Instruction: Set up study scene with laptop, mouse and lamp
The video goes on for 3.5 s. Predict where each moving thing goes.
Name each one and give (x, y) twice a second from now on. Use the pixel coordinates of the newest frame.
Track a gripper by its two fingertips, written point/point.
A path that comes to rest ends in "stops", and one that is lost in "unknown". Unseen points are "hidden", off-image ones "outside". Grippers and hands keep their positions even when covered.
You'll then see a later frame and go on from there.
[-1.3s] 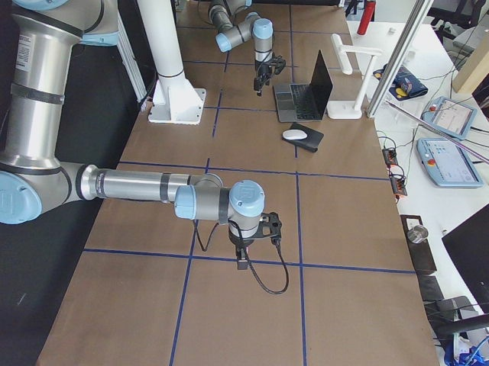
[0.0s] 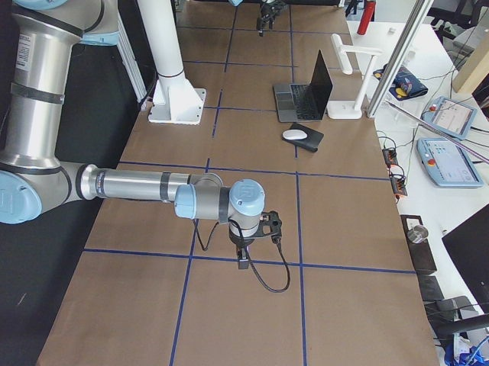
robot's left gripper: (267, 13)/(260, 20) outside/(256, 2) outside outside stops

